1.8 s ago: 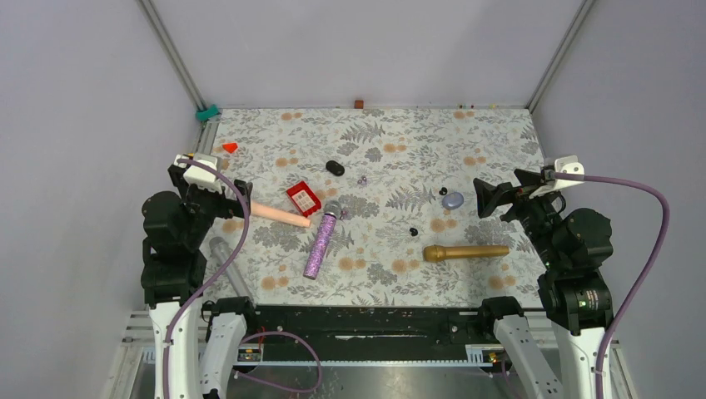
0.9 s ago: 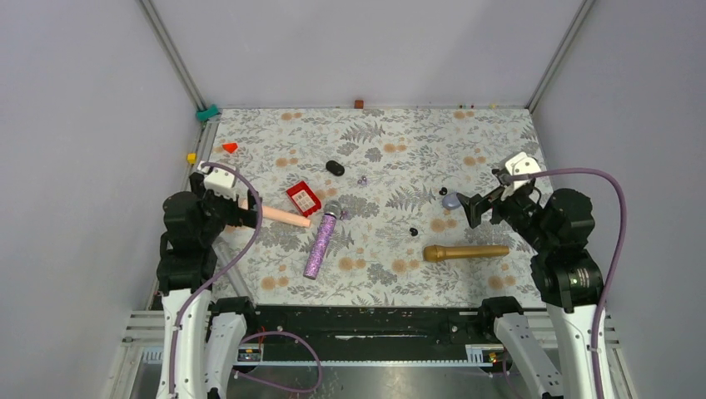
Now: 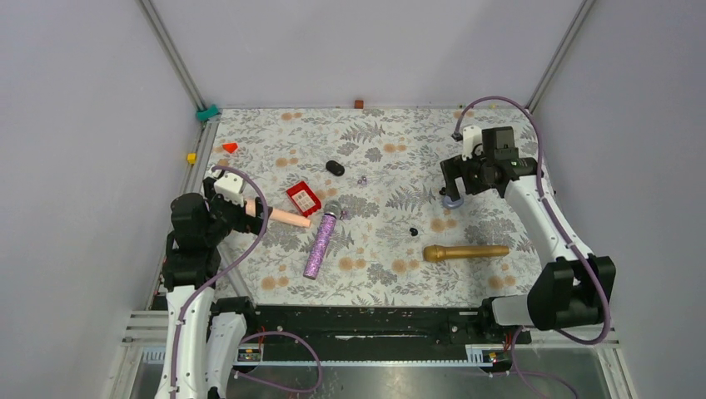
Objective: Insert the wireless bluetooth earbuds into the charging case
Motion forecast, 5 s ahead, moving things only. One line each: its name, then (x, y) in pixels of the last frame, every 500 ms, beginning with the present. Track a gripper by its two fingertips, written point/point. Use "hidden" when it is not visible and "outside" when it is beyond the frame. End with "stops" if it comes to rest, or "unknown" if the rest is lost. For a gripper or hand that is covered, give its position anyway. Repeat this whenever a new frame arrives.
lavender earbud charging case: (452, 201) (452, 201) (452, 201) (452, 201) (452, 201) (452, 201) (453, 201) (426, 200) (417, 210) stops
robot's left gripper: (240, 194)/(272, 207) (240, 194)/(273, 207) (242, 195)/(274, 208) (243, 195)/(274, 208) (243, 195)/(274, 208) (244, 195)/(275, 209) (246, 196)/(277, 209) (288, 166)/(312, 190) (374, 177)/(390, 199) (402, 194)/(418, 213) (409, 207)/(421, 220)
robot's right gripper: (447, 193)/(475, 181) (447, 199)/(474, 188) (445, 203)/(468, 186) (444, 206)/(467, 188) (442, 208)/(464, 193) (445, 209)/(464, 197) (445, 208)/(460, 196) (418, 201)/(431, 178) (416, 219)/(426, 196) stops

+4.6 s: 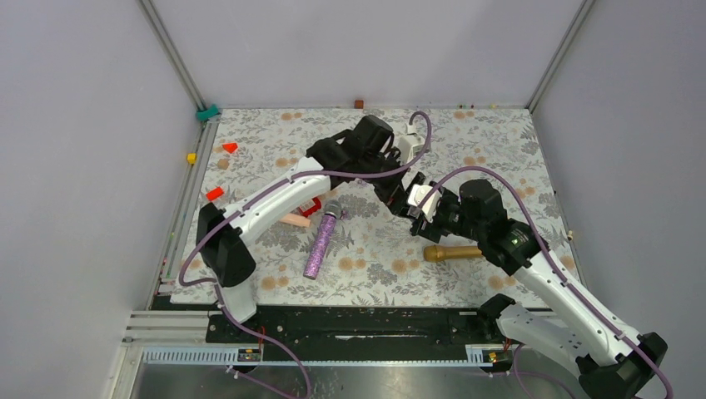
lavender earbud charging case: (416, 214) (416, 214) (416, 214) (404, 198) (375, 185) (379, 191) (380, 191) (384, 193) (384, 194) (384, 195) (382, 200)
robot's left gripper: (405, 197)/(420, 216) (411, 206)/(422, 219) (415, 209)/(421, 216) (401, 195)/(404, 199) (375, 186)/(376, 191) (376, 187)/(377, 190) (375, 188)/(375, 191) (381, 191)/(380, 194) (381, 191)/(381, 194) (382, 193)/(381, 196) (383, 189)/(386, 199)
robot's right gripper: (413, 222)/(422, 198) (413, 223)/(422, 199) (413, 223)/(422, 198) (413, 217)/(431, 183) (395, 207)/(405, 176) (390, 204)/(395, 184) (391, 199)/(394, 183) (392, 196)/(393, 182) (391, 195)/(392, 184) (390, 194)/(391, 188) (389, 199)/(389, 193)

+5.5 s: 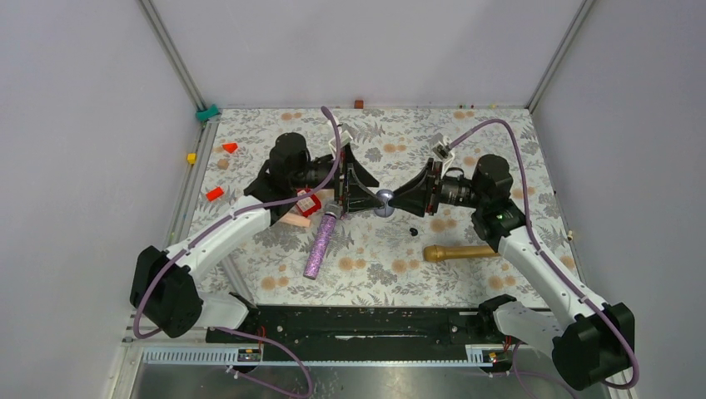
lavender earbud charging case: (383, 203) (386, 212) (388, 219) (391, 224) (392, 228) (390, 225) (382, 213) (367, 198) (320, 176) (298, 185) (296, 188)
robot's left gripper: (380, 185)/(385, 204) (384, 201)/(387, 223) (388, 219)/(389, 234) (389, 227)/(390, 235) (391, 230)/(391, 237) (390, 223)/(390, 230) (387, 219)/(387, 226) (378, 214)/(378, 221) (316, 171)/(319, 179) (295, 188)/(298, 195) (296, 191)/(298, 199)
robot's right gripper: (388, 201)/(390, 195) (391, 211)/(393, 204) (392, 217)/(393, 209) (393, 224)/(394, 216) (393, 230)/(394, 215) (391, 229)/(393, 203) (393, 222)/(399, 195) (398, 207)/(408, 178) (392, 172)/(411, 152) (368, 164)/(387, 159) (368, 174)/(381, 173)

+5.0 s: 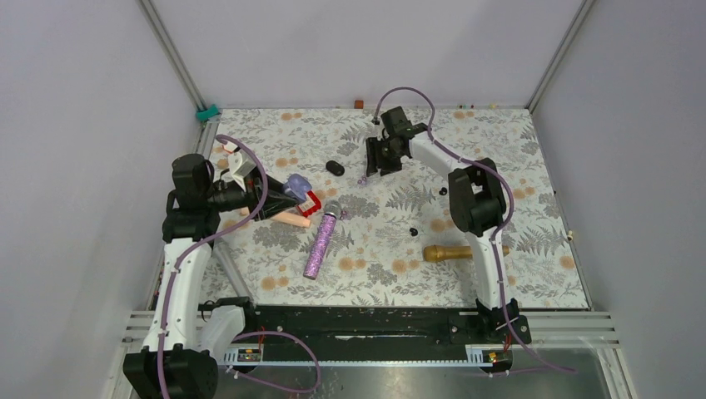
purple earbud: (362, 181) (362, 181) (362, 181) (360, 185) (359, 190) (360, 200) (362, 209) stops
robot's right gripper: (367, 175)/(381, 174) (359, 172)/(372, 171) (359, 176)/(368, 174) (358, 179)/(367, 177) (355, 183)/(359, 182) (354, 205)/(359, 203) (356, 202)/(365, 195) (354, 210)/(374, 199) (356, 212)/(379, 197) (358, 213)/(380, 196) (360, 193)/(379, 187)

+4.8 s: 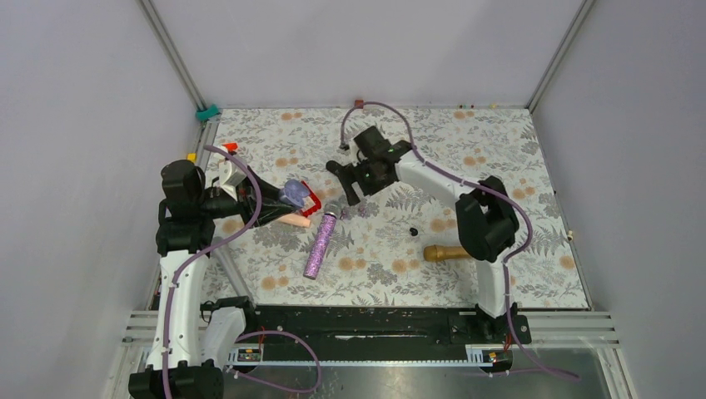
purple earbud: (363, 211) (363, 211) (363, 211) (364, 212) (364, 212) (362, 213) (358, 214) (352, 215) (348, 215) stops
robot's right gripper: (351, 204)/(373, 191) (364, 202)/(372, 201) (364, 202)/(371, 202) (366, 208)/(372, 208) (365, 207)/(372, 207) (362, 208)/(368, 208) (359, 209)/(362, 209) (355, 211)/(359, 211) (352, 214)/(357, 215) stops

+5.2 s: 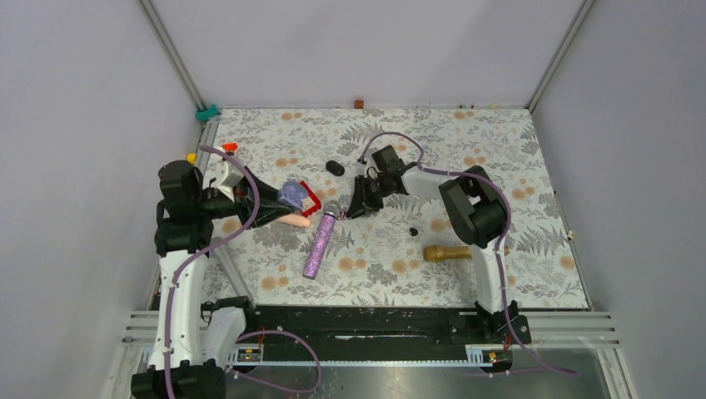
lavender earbud charging case: (292, 195) (292, 195) (292, 196) (292, 196) (302, 199) (323, 207) (340, 210) (347, 214) stops
purple earbud: (344, 216) (343, 215) (347, 207) (358, 173) (366, 167) (364, 180) (363, 197) (358, 208) (355, 211) stops
robot's left gripper: (292, 198)/(294, 207) (292, 198)/(294, 207) (292, 198)/(294, 207) (292, 198)/(294, 207) (292, 198)/(294, 207) (319, 209)/(320, 218) (345, 218)/(344, 226) stops
robot's right gripper: (348, 215)/(352, 216) (347, 213)/(349, 213) (350, 210)/(351, 210) (360, 173)/(361, 173) (373, 164)/(374, 164) (369, 180)/(369, 180) (369, 201)/(369, 200) (362, 212)/(362, 211) (358, 214)/(358, 213) stops

